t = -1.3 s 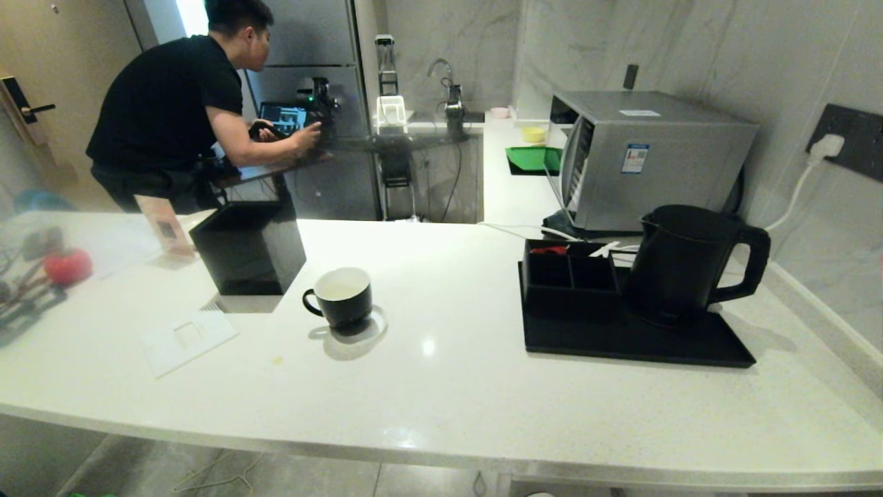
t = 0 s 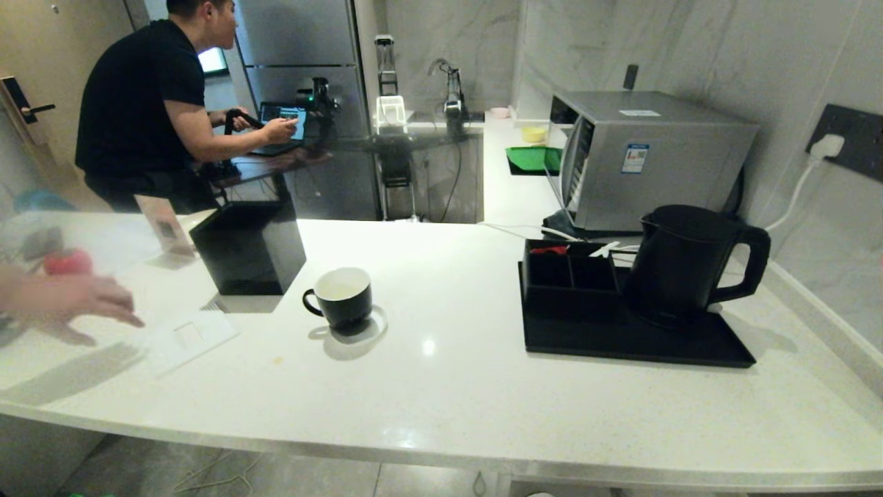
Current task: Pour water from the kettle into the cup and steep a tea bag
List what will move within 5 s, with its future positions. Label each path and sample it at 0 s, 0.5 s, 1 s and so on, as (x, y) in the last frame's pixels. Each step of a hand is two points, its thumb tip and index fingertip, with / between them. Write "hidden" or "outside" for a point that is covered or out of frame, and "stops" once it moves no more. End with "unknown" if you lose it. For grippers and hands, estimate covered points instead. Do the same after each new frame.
white square lid: (188, 340) (183, 330) (232, 206) (239, 212) (243, 215) (240, 181) hidden hidden hidden hidden hidden
human hand: (95, 344)/(143, 324) (142, 351)/(190, 324) (206, 218)/(239, 192) (203, 218)/(240, 211) (200, 220)/(240, 224) (230, 189)/(232, 173) outside outside outside outside outside

